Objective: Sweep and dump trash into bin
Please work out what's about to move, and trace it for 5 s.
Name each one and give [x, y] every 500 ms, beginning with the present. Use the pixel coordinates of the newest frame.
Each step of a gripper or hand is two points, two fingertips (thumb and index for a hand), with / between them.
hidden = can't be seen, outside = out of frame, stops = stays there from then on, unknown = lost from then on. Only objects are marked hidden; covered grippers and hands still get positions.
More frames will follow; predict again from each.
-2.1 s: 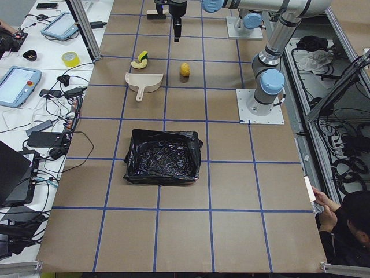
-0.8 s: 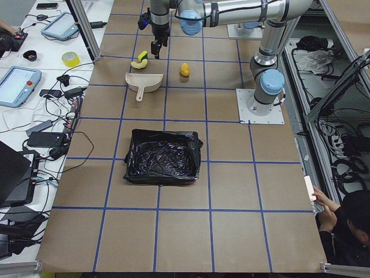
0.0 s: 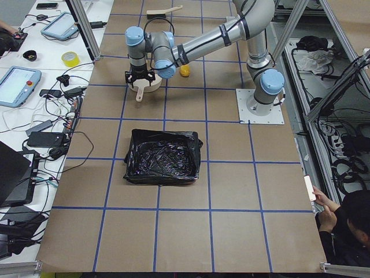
hand brush with black bristles: [162, 12] [162, 12] [162, 12] [162, 12] [162, 12] [162, 12] [162, 12] [161, 14] [160, 18] [159, 21] [159, 33]
hand on the right: [325, 206]/[320, 213] [325, 206]/[320, 213] [326, 204]/[322, 210] [332, 208]/[329, 213] [341, 218]/[341, 225] [350, 228]/[352, 237] outside outside outside [348, 211]/[359, 217] [354, 214]/[356, 221]
robot's left gripper: [134, 87]/[150, 85] [132, 93]/[147, 92] [134, 96]/[148, 95] [137, 97]/[145, 96] stops
robot's right gripper: outside outside [178, 0]/outside [179, 9]/[177, 3] [179, 12]/[178, 8] [179, 13]/[178, 10] [178, 13]/[178, 11] [178, 11]/[177, 9] [175, 10]/[174, 8] [177, 21]/[177, 19] [177, 39]/[177, 35]

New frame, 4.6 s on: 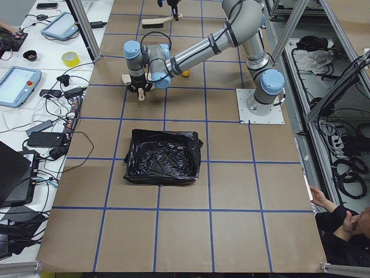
hand brush with black bristles: [159, 21] [159, 35] [159, 45] hidden hidden hidden hidden [140, 65] [145, 62] [154, 56] [162, 49]
hand on the left: [310, 186]/[312, 194] [318, 183]/[316, 187] [324, 182]/[319, 183] [324, 182]/[318, 184] [324, 183]/[317, 185] [324, 184]/[316, 186] [323, 184]/[316, 187] [322, 185]/[316, 187] [321, 186]/[316, 189] [319, 188]/[317, 192] [317, 189]/[317, 195]
hand on the right: [348, 211]/[359, 217] [355, 215]/[355, 222] [359, 217]/[353, 225] [357, 215]/[356, 223] [356, 213]/[358, 220] [354, 211]/[359, 218] [353, 209]/[358, 215] [351, 207]/[357, 212] [348, 208]/[352, 210] [345, 212]/[344, 208] [341, 216]/[336, 207]
robot's right gripper: [177, 24]/[177, 21] [177, 40]/[177, 38] [175, 55]/[175, 52] [177, 70]/[177, 68] [178, 68]/[179, 65] [168, 50]/[168, 48] [158, 55]/[157, 52] [158, 61]/[157, 58] [165, 68]/[165, 66] [172, 64]/[172, 62] [177, 50]/[178, 48]

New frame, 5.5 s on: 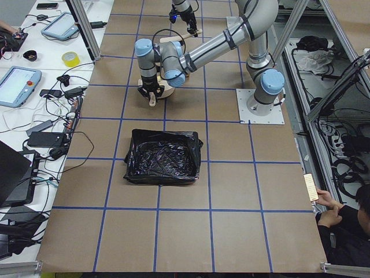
beige dustpan: [156, 89] [166, 90] [176, 90] [180, 91] [178, 90] [175, 89] [171, 90] [168, 92] [167, 115] [167, 139] [169, 155]
hand brush with black bristles: [178, 38] [186, 49] [194, 60] [193, 67] [183, 71] [175, 70] [170, 50] [165, 30] [162, 22] [159, 14] [158, 11]
yellow-green sponge: hidden hidden [175, 92] hidden hidden hidden hidden hidden hidden [168, 146] [167, 150]
orange-yellow potato-shaped item: hidden hidden hidden hidden hidden [164, 83] [160, 85] [156, 88] [156, 111] [155, 135] [155, 149]
robot's left gripper: [151, 101]/[157, 101] [166, 106]/[172, 106] [175, 105]/[181, 105] [178, 103]/[183, 103] [177, 103]/[182, 103] [173, 102]/[178, 103] [170, 104]/[176, 104] [167, 114]/[173, 113] [178, 142]/[185, 139] [182, 159]/[189, 155] [183, 174]/[192, 171]
robot's right gripper: [197, 38]/[197, 35] [217, 42]/[218, 39] [218, 61]/[219, 58] [206, 77]/[207, 74] [203, 80]/[203, 77] [199, 69]/[199, 66] [188, 40]/[188, 37] [182, 20]/[182, 17] [174, 8]/[175, 6] [174, 10]/[174, 8] [175, 12]/[175, 10]

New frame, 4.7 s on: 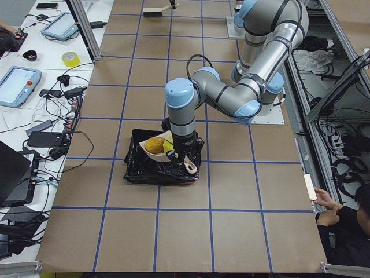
beige dustpan: [166, 149] [171, 159] [167, 153] [162, 146] [157, 137] [147, 113] [143, 100] [139, 87] [141, 84] [144, 84] [146, 84]
yellow-green sponge: [168, 146] [167, 154] [165, 155] stops
curved pale bread piece: hidden [183, 152] [179, 150] [173, 147] [169, 145] stops
orange-yellow potato-shaped item: [155, 145] [155, 152] [152, 150] [149, 148] [146, 147] stops
hand on the left: [315, 189]/[316, 195] [315, 189]/[316, 195] [315, 189]/[316, 195] [316, 190]/[316, 195] [316, 190]/[316, 195] [316, 191]/[317, 195] [315, 195]/[316, 193] [314, 199]/[315, 190] [315, 199]/[315, 189] [316, 196]/[316, 189] [318, 195]/[316, 189]
hand on the right: [339, 217]/[335, 207] [339, 217]/[335, 207] [339, 218]/[335, 207] [340, 218]/[335, 207] [340, 219]/[335, 207] [339, 219]/[335, 207] [340, 219]/[335, 207] [340, 220]/[335, 207] [333, 215]/[328, 204] [324, 209]/[319, 200] [317, 204]/[312, 197]
robot's left gripper: [184, 166]/[191, 162] [178, 173]/[186, 171] [166, 158]/[175, 157] [165, 147]/[174, 146] [151, 142]/[160, 142] [140, 129]/[148, 131] [136, 111]/[142, 111] [137, 101]/[143, 100] [140, 98]/[145, 97] [142, 98]/[148, 97] [138, 95]/[150, 94]
robot's right gripper: [174, 11]/[174, 9] [175, 12]/[175, 9] [174, 9]/[174, 2] outside outside outside outside stops

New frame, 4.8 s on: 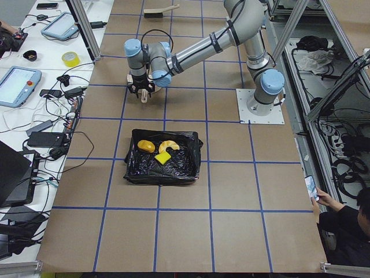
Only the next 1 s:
robot's left gripper: [140, 97]/[149, 97] [140, 87]/[153, 83] [153, 68]/[164, 60]

